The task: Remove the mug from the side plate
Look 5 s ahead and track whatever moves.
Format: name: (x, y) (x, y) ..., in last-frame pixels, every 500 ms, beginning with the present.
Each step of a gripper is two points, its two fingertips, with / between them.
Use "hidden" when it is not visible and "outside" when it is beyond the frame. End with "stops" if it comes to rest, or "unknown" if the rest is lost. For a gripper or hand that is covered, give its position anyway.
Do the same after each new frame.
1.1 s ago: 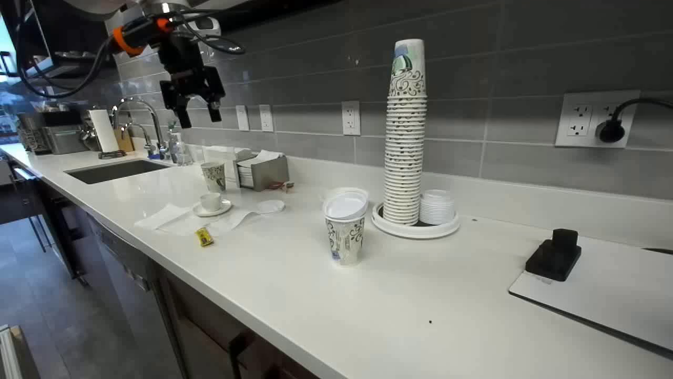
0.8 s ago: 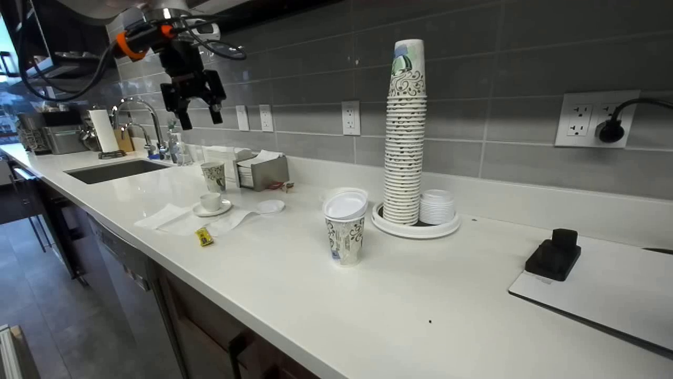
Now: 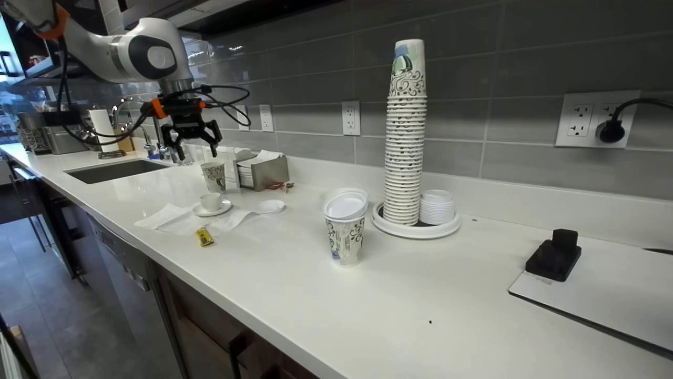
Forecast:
small white mug: (210, 201) (210, 201) (210, 201) (210, 201) (210, 201) (210, 201) (212, 200) (219, 196) (225, 191) (223, 206) (220, 215)
gripper: (215, 156)/(185, 159) (215, 166)/(186, 168) (219, 176)/(190, 180) (222, 186)/(199, 189) (219, 191)/(197, 193) (217, 197)/(201, 198) (214, 200)/(210, 200) (216, 189)/(212, 190) (232, 186)/(228, 187) (236, 205)/(233, 205) (235, 217)/(232, 217)

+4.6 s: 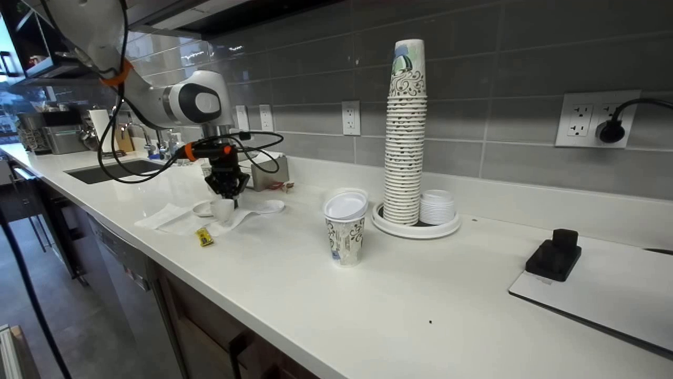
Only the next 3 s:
small white mug: (222, 210) (220, 216) (220, 221) (233, 220) (247, 219) (252, 223) (254, 225)
gripper: (235, 208)/(232, 208) (236, 218)/(233, 217) (236, 219)/(233, 218) (251, 215)/(248, 215) (264, 215)/(261, 215) (267, 219)/(264, 219) (270, 222)/(264, 221)

